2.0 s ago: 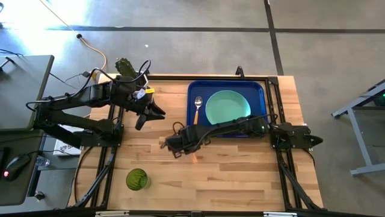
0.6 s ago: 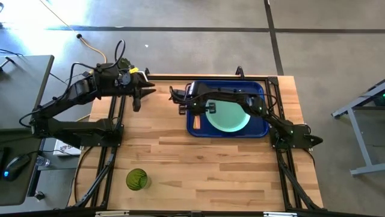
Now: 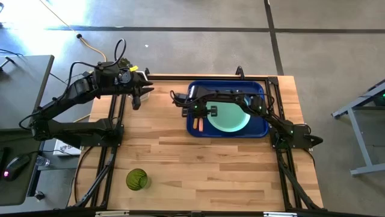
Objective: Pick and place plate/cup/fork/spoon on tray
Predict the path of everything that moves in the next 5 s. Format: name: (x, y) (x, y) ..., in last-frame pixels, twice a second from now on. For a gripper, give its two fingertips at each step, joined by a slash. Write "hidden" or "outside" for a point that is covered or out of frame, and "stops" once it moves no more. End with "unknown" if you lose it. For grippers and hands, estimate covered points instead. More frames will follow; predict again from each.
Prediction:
robot's left gripper: (153, 84)/(154, 88) (153, 84)/(153, 88) (152, 84)/(153, 88) (151, 84)/(152, 88) (150, 84)/(151, 87) (150, 84)/(151, 88) (148, 83)/(149, 86) (148, 83)/(149, 86) (148, 83)/(149, 86) (147, 85)/(148, 89) (144, 93)/(145, 97)
robot's right gripper: (200, 118)/(202, 118) (201, 117)/(202, 117) (202, 119)/(203, 119) (205, 116)/(206, 116) (202, 119)/(203, 119) (203, 118)/(204, 118) (202, 118)/(204, 118) (203, 118)/(205, 118) (202, 115)/(205, 114) (197, 109)/(200, 108) (192, 116)/(195, 115)

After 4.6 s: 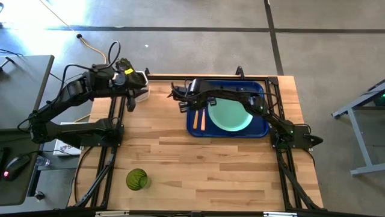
robot's left gripper: (147, 86)/(148, 90) (143, 94)/(144, 98) (136, 97)/(136, 101) (134, 106)/(135, 110) (135, 124)/(134, 128) (131, 140)/(131, 144) (132, 152)/(132, 159) (137, 162)/(137, 169) (141, 165)/(141, 172) (142, 167)/(142, 172) (142, 169)/(142, 169)
robot's right gripper: (196, 109)/(199, 109) (191, 118)/(194, 117) (189, 118)/(192, 117) (197, 102)/(200, 100) (201, 95)/(204, 92) (205, 88)/(208, 85) stops

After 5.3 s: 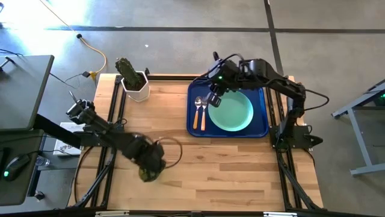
green textured cup: (149, 171) (176, 149) (190, 135) (188, 139) (182, 151) (183, 149) stops
robot's left gripper: (149, 161)/(149, 161) (174, 140)/(174, 140) (185, 125)/(185, 125) (183, 131)/(183, 131) (180, 141)/(180, 141) (181, 142)/(182, 143) (183, 140)/(184, 143) (182, 138)/(183, 141) (180, 134)/(181, 138) (173, 126)/(174, 130) (164, 113)/(165, 117)
robot's right gripper: (210, 86)/(211, 83) (222, 78)/(225, 75) (226, 75)/(229, 73) (227, 72)/(230, 71) (228, 70)/(231, 69) (228, 72)/(231, 70) (228, 72)/(231, 70) (227, 73)/(230, 72) (227, 74)/(230, 72) (223, 82)/(226, 80) (216, 88)/(218, 86)

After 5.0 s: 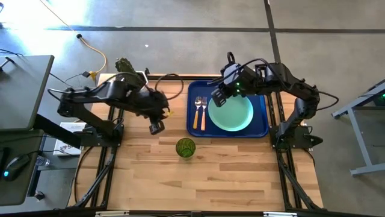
green textured cup: (185, 149) (185, 149) (185, 149) (185, 149) (185, 149) (185, 149) (187, 144) (191, 133) (195, 122) (216, 83) (232, 70)
robot's left gripper: (164, 113)/(165, 117) (155, 106)/(156, 110) (149, 100)/(150, 104) (149, 100)/(150, 104) (149, 101)/(150, 105) (146, 101)/(148, 105) (146, 101)/(147, 106) (146, 101)/(147, 106) (146, 97)/(147, 101) (152, 81)/(154, 85) (155, 55)/(159, 59)
robot's right gripper: (216, 88)/(218, 86) (201, 96)/(204, 93) (190, 118)/(194, 114) (191, 136)/(194, 131) (190, 142)/(193, 137) (189, 143)/(193, 139) (190, 143)/(191, 142) (191, 137)/(191, 137) (199, 114)/(199, 114) (219, 76)/(219, 76) (247, 51)/(247, 51)

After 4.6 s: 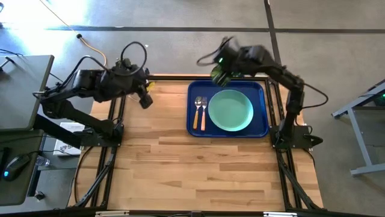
green textured cup: (221, 75) (234, 69) (248, 63) (254, 68) (254, 78) (256, 83) stops
robot's left gripper: (153, 76)/(156, 80) (155, 52)/(158, 56) (154, 46)/(157, 49) (151, 42)/(155, 45) stops
robot's right gripper: (225, 69)/(225, 69) (251, 50)/(251, 50) (260, 45)/(260, 45) (262, 66)/(262, 66) (260, 73)/(260, 73) (261, 77)/(261, 77) (260, 79)/(260, 79) stops

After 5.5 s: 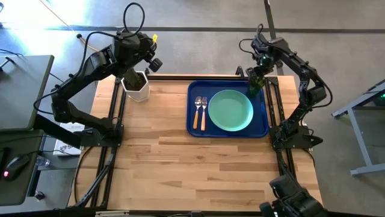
robot's left gripper: (151, 40)/(155, 44) (151, 40)/(155, 44) (161, 47)/(164, 50) (174, 59)/(177, 61) (175, 75)/(178, 77) (178, 88)/(181, 90) (179, 92)/(183, 93) (181, 101)/(186, 102) (186, 107)/(190, 108) stops
robot's right gripper: (259, 77)/(261, 76) (259, 69)/(262, 68) (254, 56)/(257, 55) (249, 52)/(252, 50) (247, 53)/(249, 52) (243, 56)/(246, 55) stops

